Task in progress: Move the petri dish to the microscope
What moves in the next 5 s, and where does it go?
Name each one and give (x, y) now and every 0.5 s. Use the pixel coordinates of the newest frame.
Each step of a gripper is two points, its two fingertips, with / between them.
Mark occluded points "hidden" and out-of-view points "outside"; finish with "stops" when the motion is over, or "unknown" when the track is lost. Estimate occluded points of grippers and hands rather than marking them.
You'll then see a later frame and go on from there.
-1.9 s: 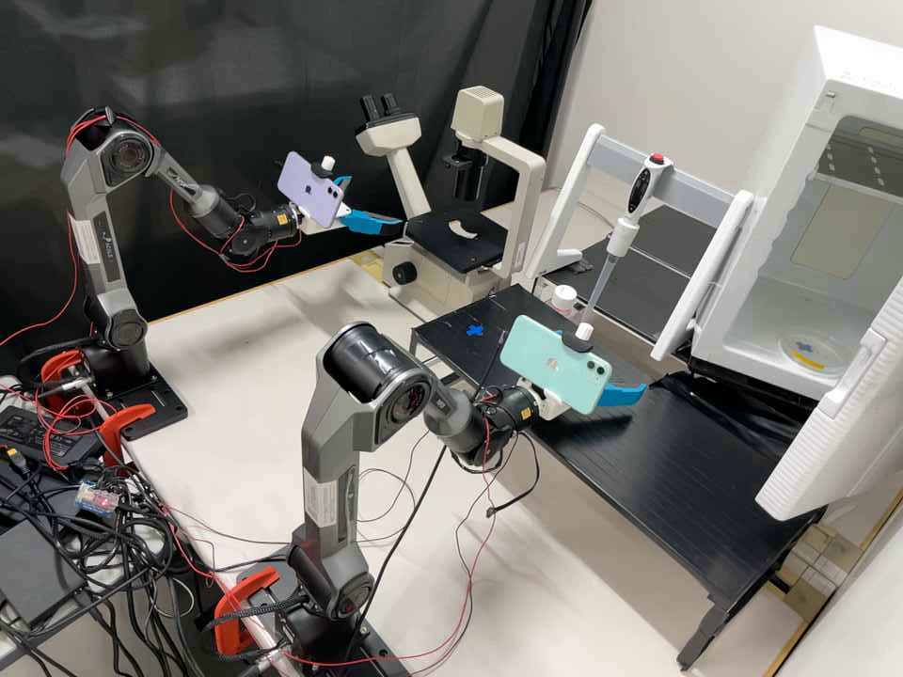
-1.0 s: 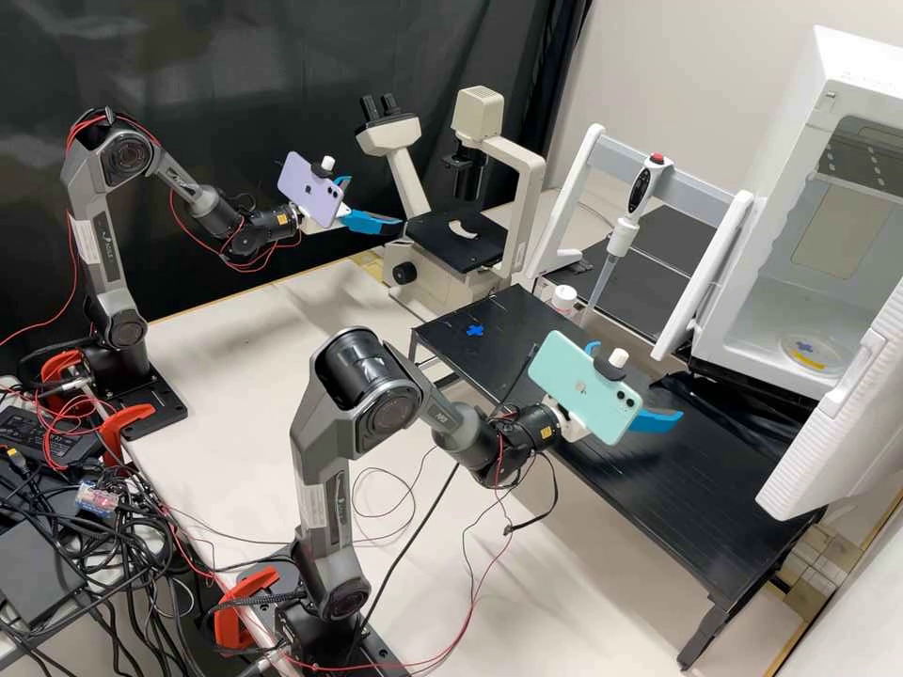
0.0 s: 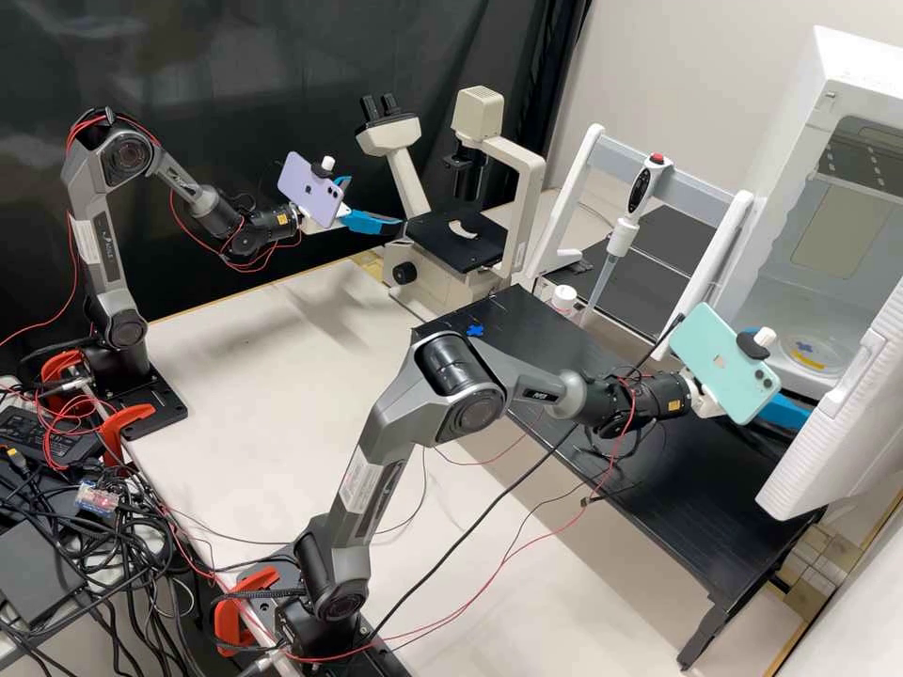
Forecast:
robot's right gripper: (828, 418)/(765, 340) (850, 393)/(783, 324) (845, 389)/(778, 327) (837, 378)/(793, 339) (837, 378)/(793, 339) (831, 384)/(789, 344) (828, 388)/(786, 347) (824, 386)/(780, 345) (833, 376)/(787, 336) (849, 385)/(804, 344) (859, 398)/(789, 335)

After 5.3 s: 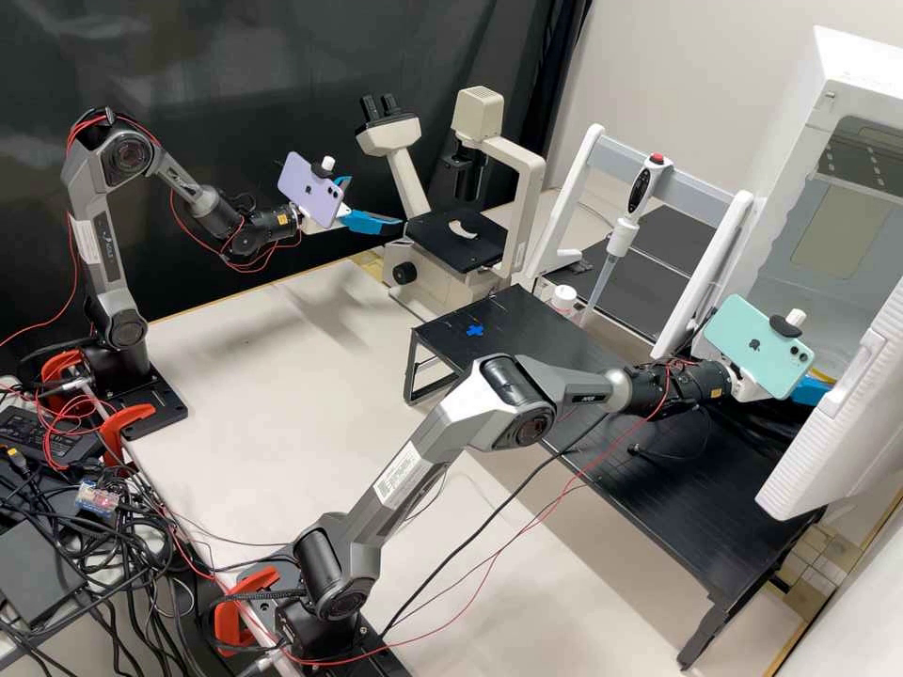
clear petri dish with yellow tape: (814, 351) (814, 351) (815, 353) (815, 354) (813, 357) (808, 360) (800, 366) (778, 372) (744, 368) (640, 323) (537, 278)
robot's right gripper: (858, 399)/(789, 335) (867, 386)/(796, 325) (847, 385)/(804, 341) (847, 384)/(804, 341) (846, 387)/(803, 343) (841, 392)/(798, 348) (837, 393)/(793, 348) (825, 406)/(781, 357) (758, 400)/(713, 350) (639, 354)/(589, 319) (560, 296)/(507, 274)

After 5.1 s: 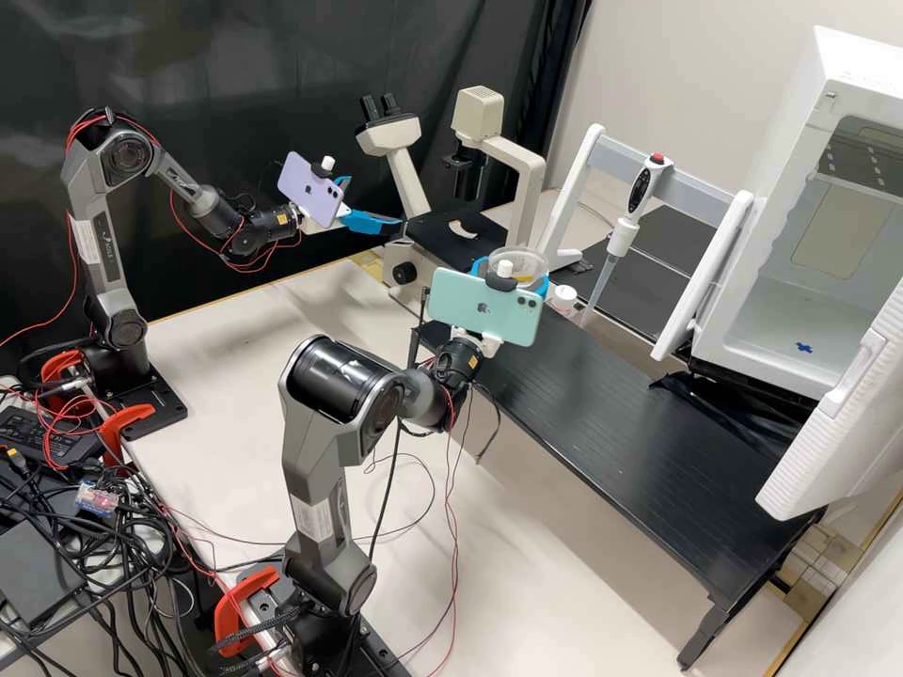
clear petri dish with yellow tape: (516, 269) (491, 260) (466, 250) (440, 240) hidden hidden hidden hidden hidden hidden hidden
robot's right gripper: (546, 286)/(492, 267) (507, 263)/(453, 253) (493, 249)/(441, 242) (468, 245)/(419, 241) (471, 235)/(424, 230) (508, 235)/(462, 226) (511, 237)/(464, 228) (500, 241)/(453, 232) (505, 242)/(431, 230) (504, 243)/(430, 232) (494, 247)/(418, 243)

